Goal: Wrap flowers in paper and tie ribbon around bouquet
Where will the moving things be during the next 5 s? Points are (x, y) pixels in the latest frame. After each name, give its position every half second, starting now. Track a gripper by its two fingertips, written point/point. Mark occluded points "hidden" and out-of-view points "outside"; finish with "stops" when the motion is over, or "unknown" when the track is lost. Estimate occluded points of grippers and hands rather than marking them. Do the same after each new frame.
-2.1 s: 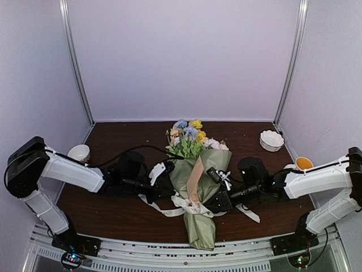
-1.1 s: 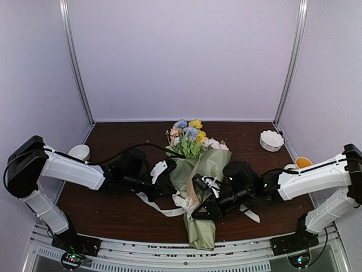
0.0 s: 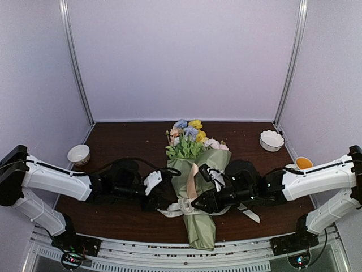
robot's left gripper: (169, 193)/(172, 203) (169, 197)/(172, 209) (174, 198)/(177, 209) (175, 197)/(178, 209) (175, 198)/(178, 209) (176, 199)/(178, 210) (176, 199)/(178, 210) (176, 204)/(178, 215) (177, 208)/(178, 213) (177, 208)/(177, 212) (175, 209)/(175, 210)
robot's right gripper: (192, 205)/(198, 202) (196, 203)/(197, 203) (202, 210)/(202, 210) (205, 223)/(209, 222) (213, 207)/(217, 203) (197, 206)/(199, 201) (198, 213)/(199, 207) (196, 216)/(198, 208) (192, 215)/(194, 207) (191, 214)/(192, 208) (193, 207)/(194, 206)

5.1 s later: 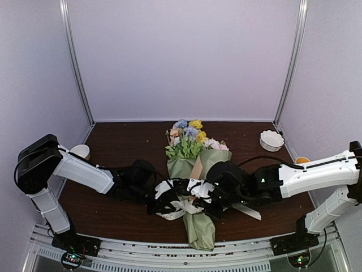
cream printed ribbon: (195, 208) (195, 207) (195, 206) (194, 205) (193, 205) (191, 205) (192, 205) (193, 205) (193, 205) (190, 205) (187, 206)
robot's left gripper: (175, 210)/(175, 210) (174, 209)/(174, 209) (174, 208)/(174, 208) (170, 205)/(170, 205) (162, 202)/(162, 202) (161, 206)/(161, 206) (161, 209)/(161, 209) (161, 209)/(161, 209) (161, 210)/(161, 210) stops
robot's right gripper: (194, 204)/(194, 204) (204, 197)/(204, 197) (209, 189)/(210, 189) (230, 194)/(230, 194) (245, 200)/(245, 200) (245, 204)/(246, 204) (206, 188)/(213, 184) (194, 190)/(198, 184) (194, 192)/(195, 190) (189, 201)/(192, 196) (186, 204)/(188, 195)

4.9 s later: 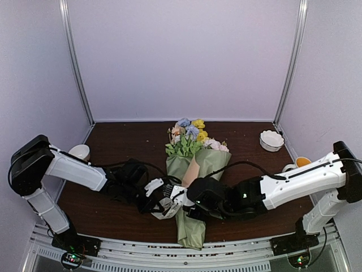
robot's left gripper: (163, 211)/(163, 211) (164, 212)/(164, 212) (164, 212)/(164, 212) (164, 212)/(164, 212) (164, 212)/(164, 212) (164, 212)/(164, 212) (165, 212)/(165, 212) (167, 210)/(167, 210) (167, 208)/(167, 208) (167, 208)/(167, 208) (167, 204)/(167, 204)
robot's right gripper: (182, 202)/(185, 194) (185, 206)/(186, 199) (183, 204)/(184, 197) (183, 200)/(183, 196) (184, 199)/(184, 196) (185, 195)/(186, 190) (185, 197)/(185, 196) (177, 237)/(177, 236) (202, 215)/(211, 202) (212, 205)/(224, 199) (213, 206)/(214, 206)

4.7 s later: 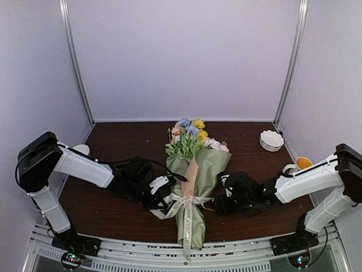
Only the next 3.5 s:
cream printed ribbon: (184, 212) (183, 211) (177, 207) (177, 207) (182, 207) (193, 210) stops
robot's left gripper: (167, 208)/(167, 208) (167, 195)/(167, 195) (166, 185)/(166, 185) (167, 186)/(167, 186) (171, 198)/(171, 198) (181, 203)/(184, 209) (132, 162)/(149, 168) (92, 149)/(113, 149)
robot's right gripper: (212, 207)/(224, 203) (215, 211)/(215, 211) (210, 237)/(210, 237) (211, 237)/(211, 236) (225, 198)/(236, 197) (241, 182)/(253, 182) (244, 176)/(263, 176) (252, 165)/(271, 166)

